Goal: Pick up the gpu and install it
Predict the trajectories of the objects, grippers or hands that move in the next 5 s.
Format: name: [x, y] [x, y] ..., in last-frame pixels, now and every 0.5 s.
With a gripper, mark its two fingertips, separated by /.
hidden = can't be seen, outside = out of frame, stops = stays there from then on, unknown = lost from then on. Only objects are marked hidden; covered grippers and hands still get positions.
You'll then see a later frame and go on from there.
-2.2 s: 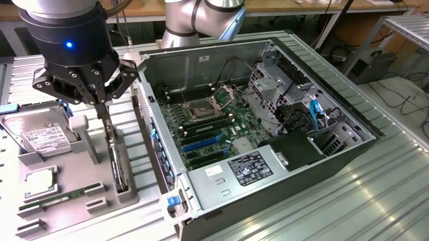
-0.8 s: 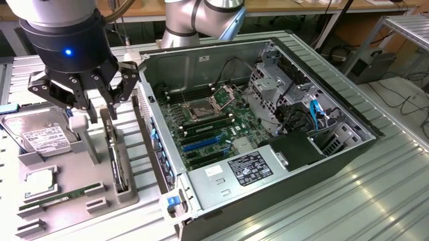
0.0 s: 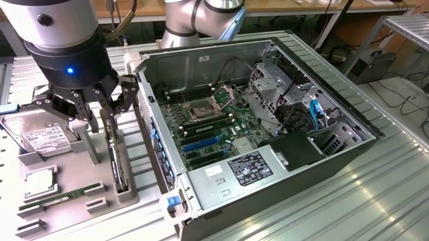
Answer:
gripper: [157, 116]/[143, 117] [158, 121]/[143, 123] [158, 126]/[144, 127] [159, 130]/[145, 131] [159, 134]/[145, 135] [158, 138]/[145, 139] [158, 141]/[145, 142] [158, 144]/[145, 145] [158, 145]/[145, 146] stops

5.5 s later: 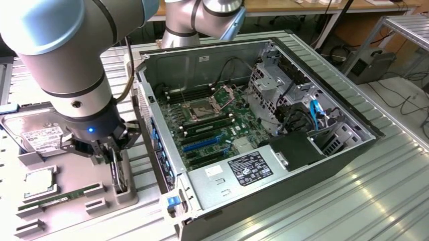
graphics card: [115, 158] [115, 158] [115, 157] [115, 155] [114, 151] [112, 145] [109, 138] [108, 130] [110, 120] [112, 111] [117, 101]
gripper: [156, 148]/[148, 149] [156, 148]/[148, 149] [156, 148]/[148, 149] [156, 145]/[149, 147] [156, 140]/[148, 142] [155, 134]/[147, 135] [154, 126]/[146, 128] [154, 119]/[145, 120] [154, 110]/[145, 111] [159, 101]/[149, 102] [168, 92]/[158, 93]

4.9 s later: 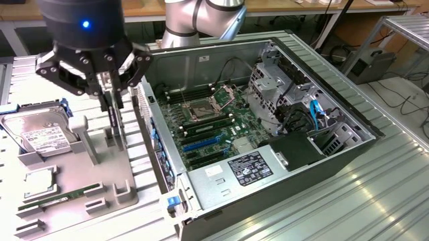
graphics card: [113, 103] [128, 93] [139, 85] [157, 81] [172, 78] [185, 78] [198, 78] [210, 78] [216, 78] [223, 78] [225, 78]
gripper: [166, 94]/[156, 95] [178, 84]/[168, 85] [192, 74]/[181, 75] [206, 71]/[196, 72] [218, 71]/[208, 71] [231, 73]/[222, 74] [243, 76]/[234, 76] [253, 76]/[244, 76] [261, 77]/[254, 77] [265, 79]/[258, 80] [265, 79]/[258, 80]

